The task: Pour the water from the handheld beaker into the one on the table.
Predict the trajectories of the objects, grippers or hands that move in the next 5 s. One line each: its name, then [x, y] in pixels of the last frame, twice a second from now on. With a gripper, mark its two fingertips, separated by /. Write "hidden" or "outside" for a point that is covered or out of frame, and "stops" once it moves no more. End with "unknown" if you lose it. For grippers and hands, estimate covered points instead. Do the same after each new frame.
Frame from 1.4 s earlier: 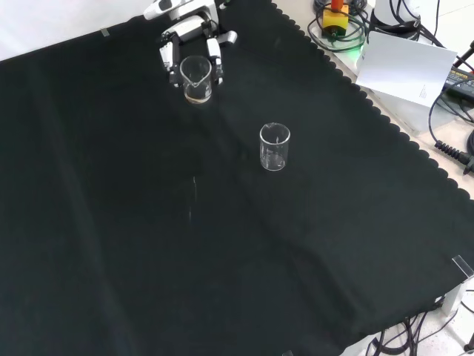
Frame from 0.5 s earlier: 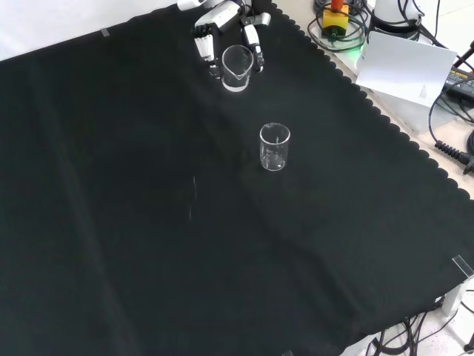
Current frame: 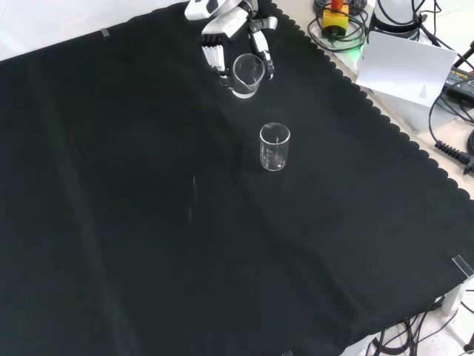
clear glass beaker: [247, 75] [256, 83] [266, 92] [266, 96] [264, 96] [267, 97] [270, 102] [270, 102] [271, 102] stops
white robot gripper: [229, 85]/[270, 76] [237, 94]/[278, 83] [245, 103]/[287, 90] [246, 107]/[288, 93] [244, 107]/[286, 93] [246, 109]/[289, 95] [248, 113]/[292, 99] [248, 113]/[292, 99] [250, 114]/[294, 100] stops

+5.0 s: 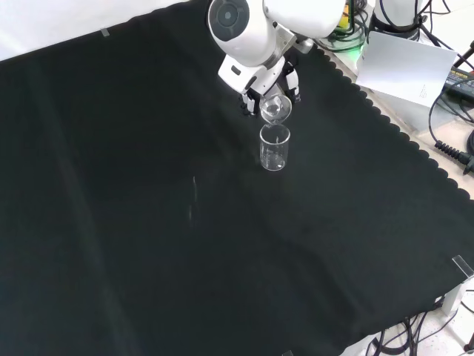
clear glass beaker: [273, 102] [274, 103] [276, 103] [277, 104] [279, 105] [281, 105] stops
white robot gripper: [253, 115]/[297, 100] [254, 115]/[298, 101] [255, 116]/[299, 101] [256, 116]/[301, 102] [258, 116]/[303, 102] [260, 117]/[304, 103] stops

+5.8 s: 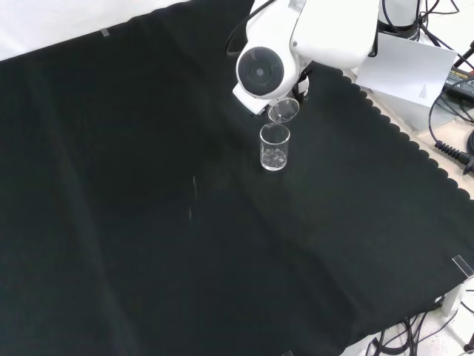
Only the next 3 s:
clear glass beaker: [281, 99] [278, 98] [272, 96] [267, 94] [263, 94] [265, 95] [261, 92]
white robot gripper: [260, 112]/[305, 97] [257, 111]/[302, 96] [251, 109]/[296, 94] [245, 107]/[290, 92] [242, 107]/[286, 91] [243, 109]/[287, 92] [240, 104]/[284, 88]

